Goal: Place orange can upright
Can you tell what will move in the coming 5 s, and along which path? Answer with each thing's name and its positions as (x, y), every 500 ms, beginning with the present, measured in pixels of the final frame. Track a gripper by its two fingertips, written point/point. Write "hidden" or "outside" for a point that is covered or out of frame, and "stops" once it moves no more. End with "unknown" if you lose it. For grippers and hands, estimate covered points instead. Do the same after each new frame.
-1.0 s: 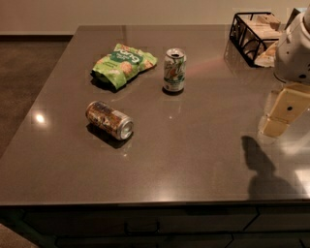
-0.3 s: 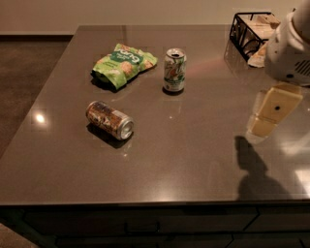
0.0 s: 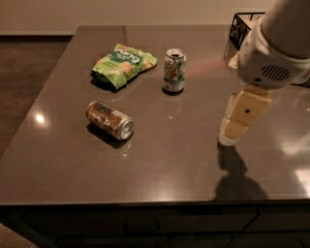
orange can: (109, 121) (109, 121) (109, 121) (109, 121) (109, 121) (109, 121) (109, 121) (109, 121) (109, 121) (110, 117) (108, 108)
robot gripper: (226, 143)/(231, 64) (181, 145)/(192, 72) (152, 144)/(168, 77) (129, 143)/(152, 81) (107, 142)/(136, 85) (103, 142)/(135, 88) (100, 141)/(134, 91) (96, 141)/(129, 94) (93, 139)/(122, 99) (99, 130)/(115, 108) (98, 120)/(113, 99)

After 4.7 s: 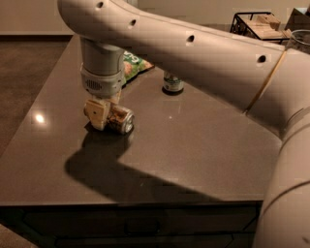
orange can: (109, 116) (108, 104) (109, 97) (113, 94) (118, 94) (124, 96) (129, 98) (132, 99) (135, 100) (138, 101) (141, 104)
robot gripper: (99, 128)/(114, 107) (98, 116)/(112, 95) (98, 109)/(111, 88) (101, 105)/(113, 82) (107, 104)/(118, 81) (114, 106)/(124, 82) (120, 107)/(128, 82) (123, 107)/(132, 83) (126, 108)/(135, 85) (129, 111)/(140, 84) (132, 119)/(147, 81)

